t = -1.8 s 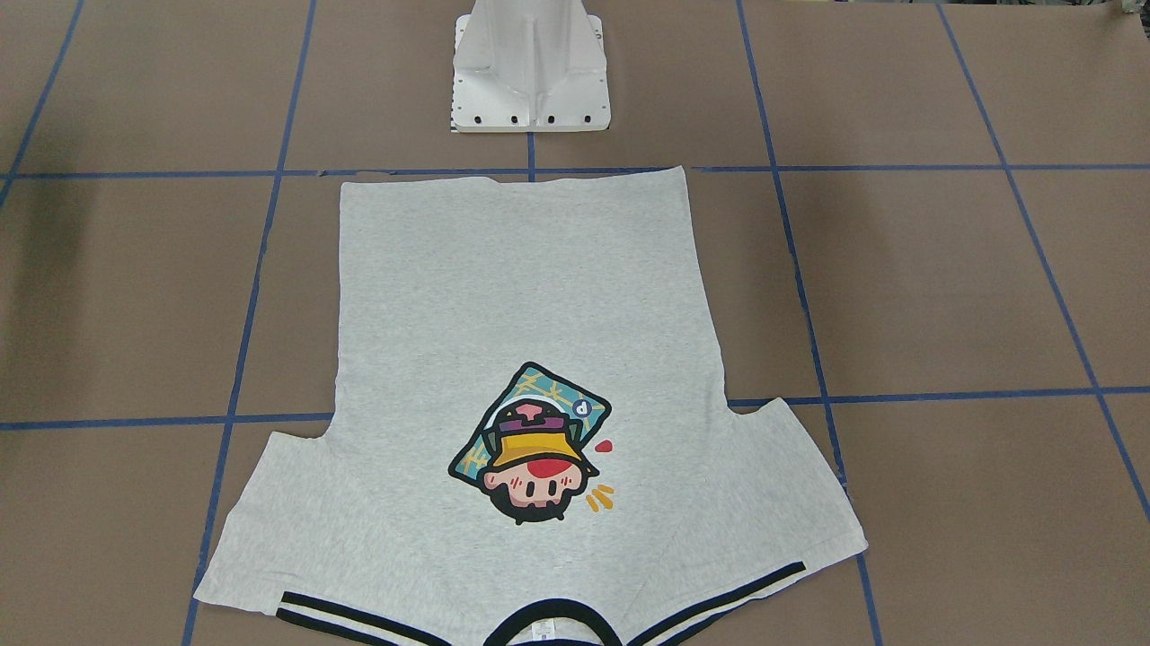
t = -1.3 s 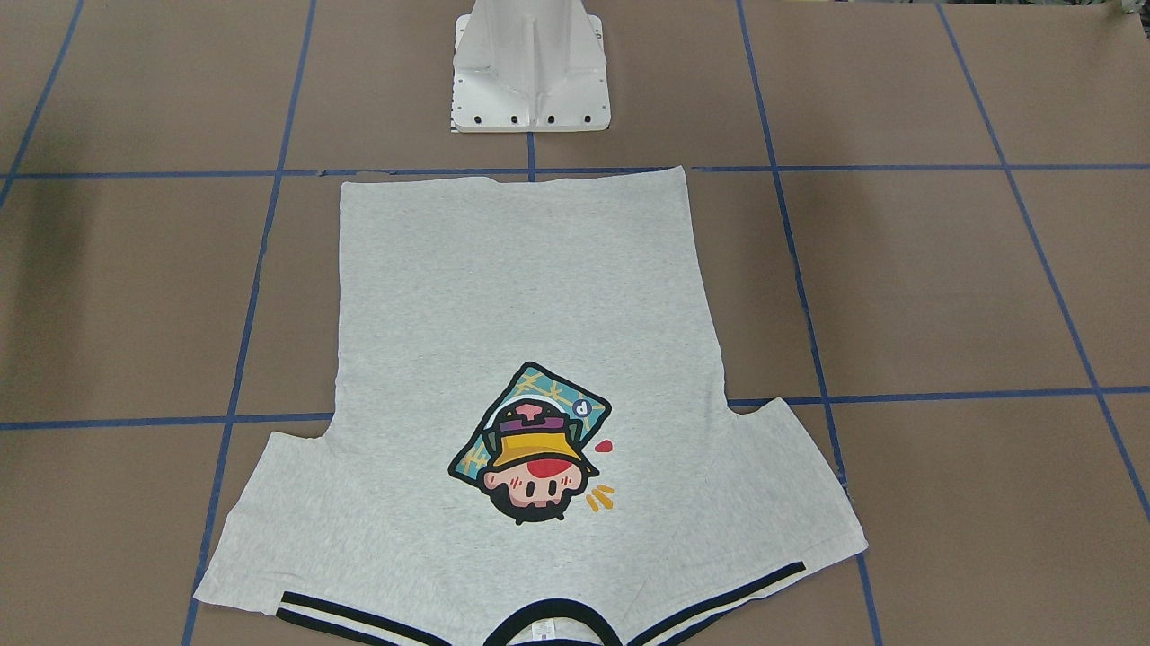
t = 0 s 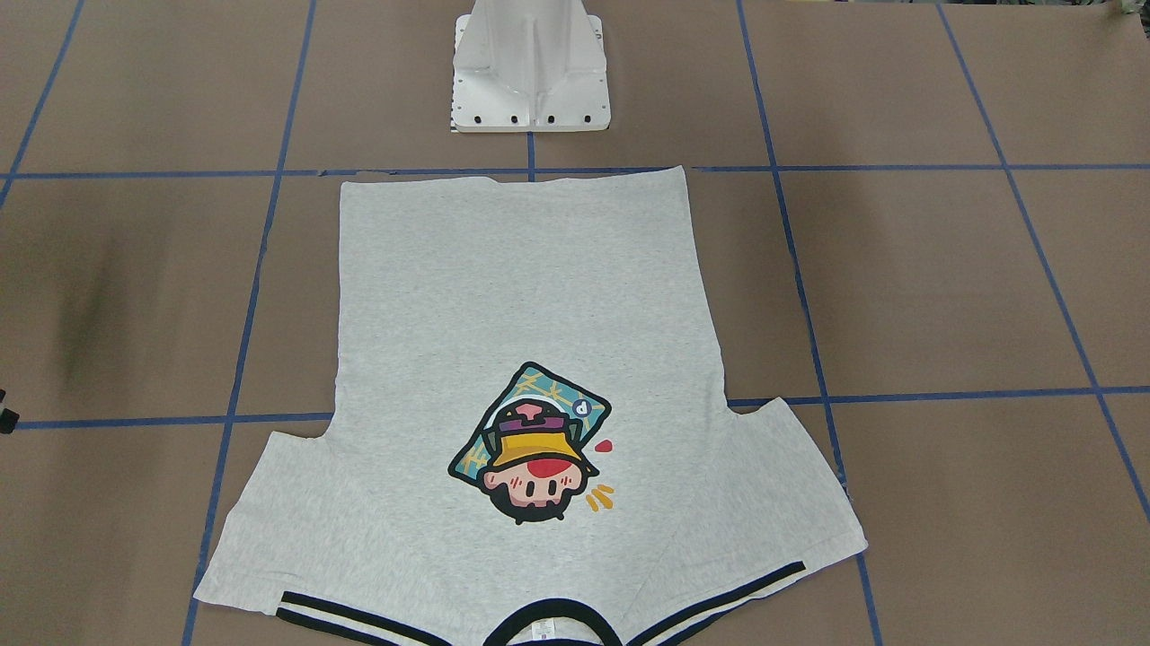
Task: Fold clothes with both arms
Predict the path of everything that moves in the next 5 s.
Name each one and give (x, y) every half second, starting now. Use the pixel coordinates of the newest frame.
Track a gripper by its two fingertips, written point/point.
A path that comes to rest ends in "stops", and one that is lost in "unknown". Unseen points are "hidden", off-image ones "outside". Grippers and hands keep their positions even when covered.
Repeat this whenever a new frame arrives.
robot's left gripper: outside outside outside outside outside outside outside outside outside outside outside/(1140, 222)
robot's right gripper: (26, 456)/outside (119, 535)/(47, 535) (198, 576)/(130, 572) (229, 600)/(171, 587) (228, 605)/(183, 595) (215, 599)/(215, 599) (309, 577)/(309, 577) (373, 581)/(372, 581) (377, 597)/(376, 597) (379, 604)/(378, 604) (411, 606)/(372, 601)

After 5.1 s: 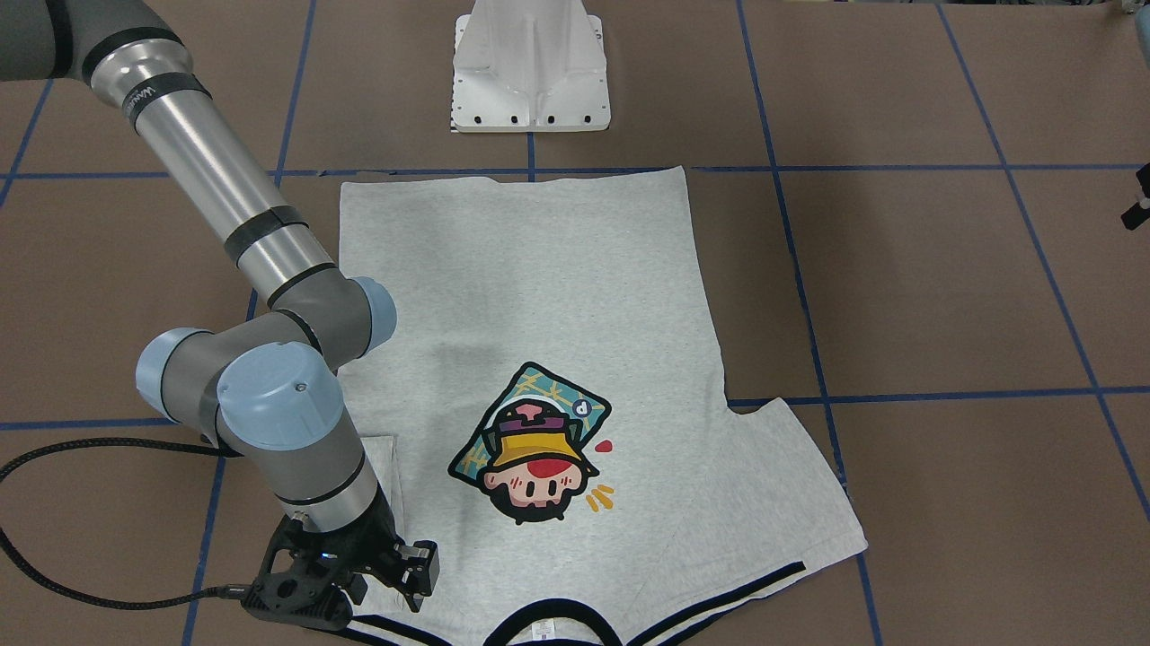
robot's left gripper: outside/(1128, 226) (1092, 304)/(1026, 283) (999, 379)/(938, 368) (943, 444)/(893, 444) (908, 517)/(856, 519) (887, 537)/(843, 538) (869, 531)/(835, 532) (858, 531)/(839, 531) (834, 537)/(834, 537) (739, 536)/(738, 536) (675, 550)/(675, 550)
robot's right gripper: (413, 604)/(367, 598) (331, 525)/(258, 518) (197, 459)/(130, 461) (107, 459)/(35, 466) (61, 439)/outside (56, 428)/outside (56, 425)/outside (56, 424)/outside (52, 422)/outside (46, 421)/outside (42, 419)/outside

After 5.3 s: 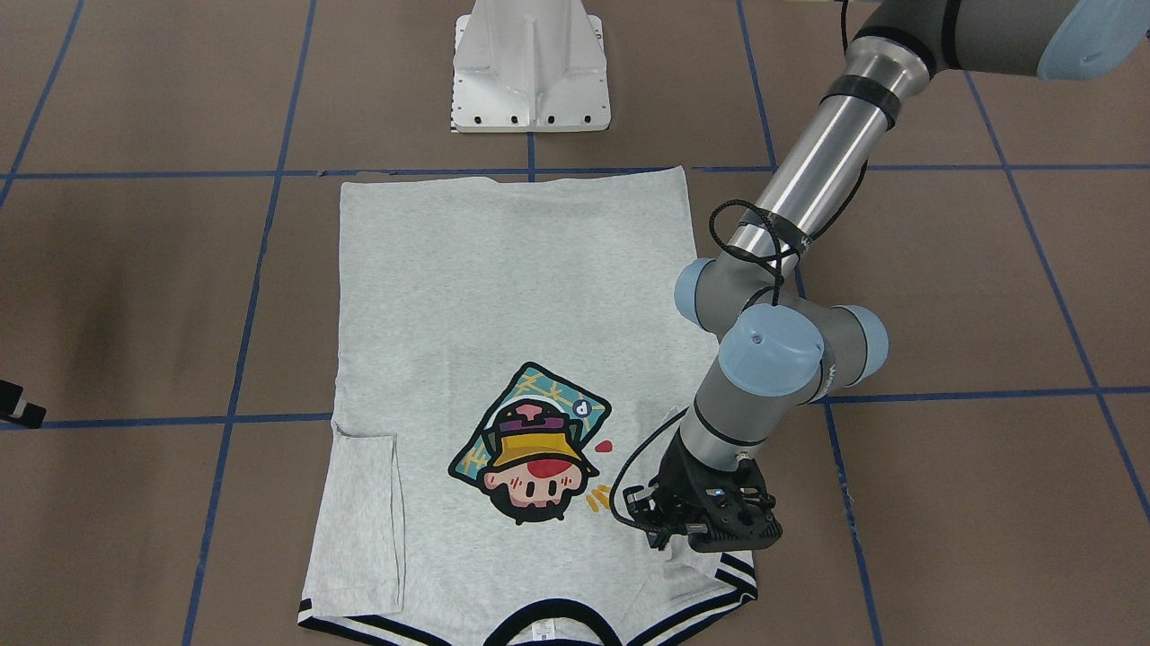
robot's left gripper: (655, 545)/(654, 545) (647, 522)/(607, 521) (672, 439)/(634, 433) (693, 330)/(659, 319) (716, 272)/(681, 257) (718, 261)/(682, 245) (717, 258)/(682, 242) (716, 251)/(681, 233) (719, 249)/(683, 231) (725, 248)/(689, 230) (711, 228)/(677, 213)
robot's right gripper: (40, 419)/outside (47, 421)/outside (131, 381)/(70, 373) (245, 273)/(196, 257) (325, 241)/(282, 222) (361, 215)/(323, 197) (368, 192)/(330, 174) (365, 194)/(327, 176) (364, 194)/(334, 180) (357, 193)/(343, 187) (352, 185)/(352, 185)

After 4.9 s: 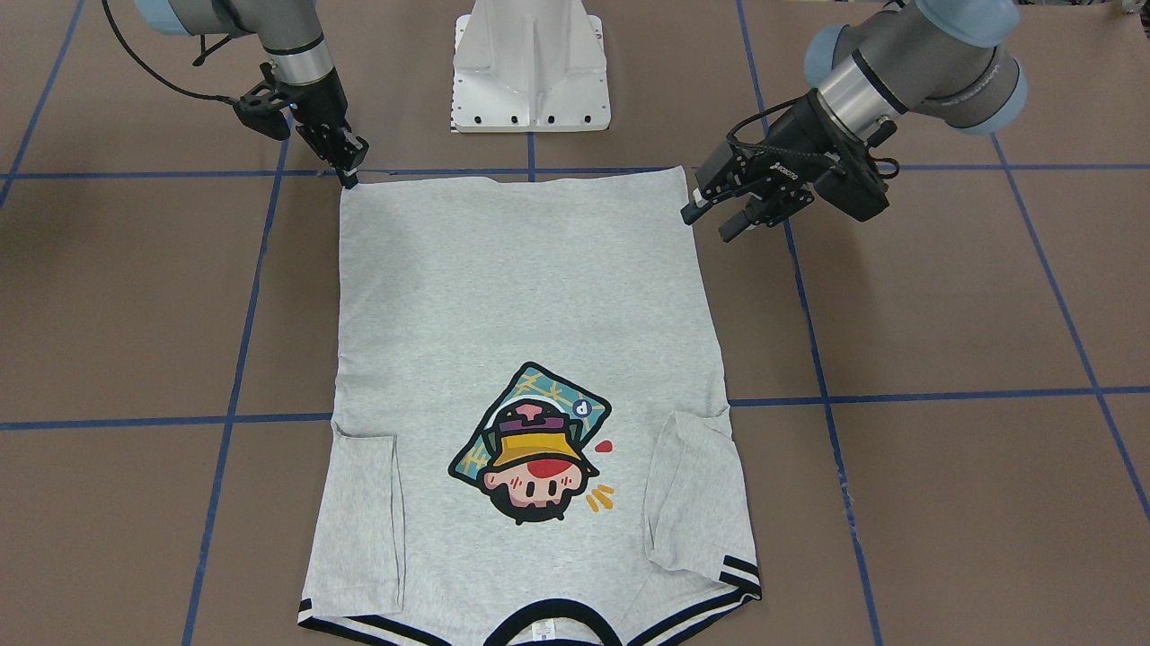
grey printed T-shirt: (528, 416) (528, 415) (528, 413) (528, 413) (528, 413) (528, 413) (528, 413) (528, 413) (528, 413) (528, 413) (526, 382)
robot's left gripper: (718, 237)/(683, 221) (695, 177)/(665, 171) (696, 160)/(657, 164) (702, 153)/(659, 165) (705, 174)/(667, 188) (699, 179)/(670, 191) (691, 180)/(673, 187) (694, 175)/(675, 183) (690, 174)/(675, 179) (686, 171)/(676, 175) (677, 161)/(677, 161)
robot's right gripper: (352, 187)/(351, 187) (360, 167)/(359, 167) (362, 159)/(362, 158) stops

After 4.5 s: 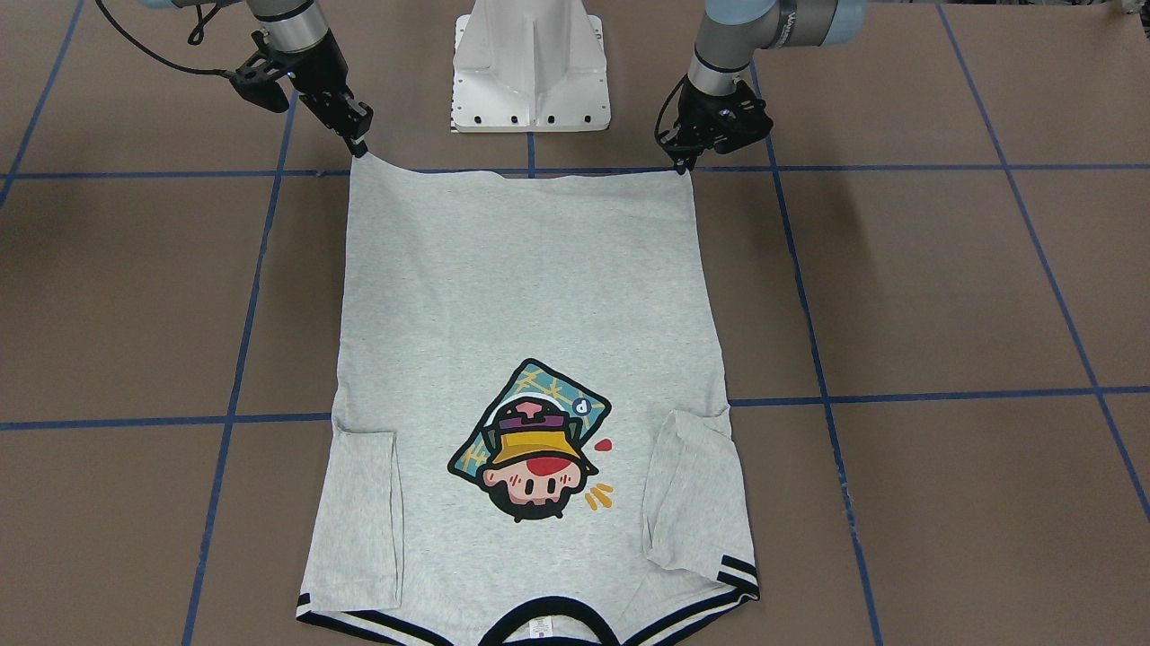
grey printed T-shirt: (528, 413) (526, 382) (524, 352) (523, 350) (524, 382) (525, 414) (525, 420) stops
robot's left gripper: (686, 171)/(676, 175) (677, 161)/(677, 161) (653, 94)/(652, 94) (657, 77)/(657, 77) (693, 209)/(693, 209) (731, 340)/(730, 341) (741, 421)/(740, 422) (745, 456)/(744, 456) (757, 461)/(745, 464) (764, 457)/(744, 459) (768, 421)/(744, 421)
robot's right gripper: (362, 156)/(361, 156) (361, 153)/(361, 153) (360, 108)/(360, 108) (339, 120)/(339, 119) (318, 226)/(318, 225) (312, 350)/(312, 349) (301, 450)/(300, 449) (305, 489)/(304, 488) (311, 506)/(306, 501) (323, 506)/(296, 483) (332, 391)/(302, 367)

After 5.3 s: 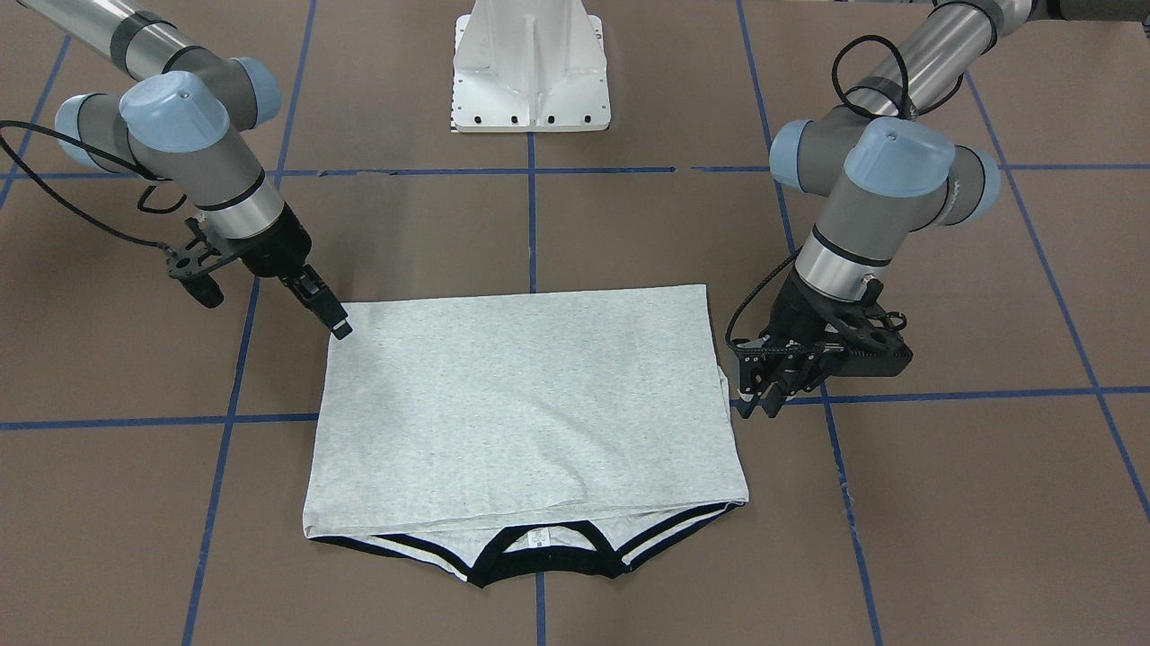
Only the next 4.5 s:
grey printed T-shirt: (525, 427) (525, 427) (525, 427) (525, 427) (516, 417) (498, 391) (451, 305) (430, 258) (430, 243) (431, 228)
robot's left gripper: (766, 416)/(741, 416) (766, 415)/(741, 415) (767, 415)/(742, 416) (769, 415)/(744, 415) (773, 412)/(747, 413) (769, 391)/(745, 391) (736, 334)/(715, 334) (667, 259)/(631, 254) (662, 216)/(613, 217) (636, 202)/(594, 210)
robot's right gripper: (344, 336)/(319, 310) (356, 320)/(333, 294) (354, 322)/(333, 298) (352, 323)/(335, 303) (343, 311)/(343, 311) (324, 250)/(324, 250) (316, 138)/(316, 138) (335, 33)/(334, 32) (344, 89)/(318, 66) (318, 220)/(291, 184)

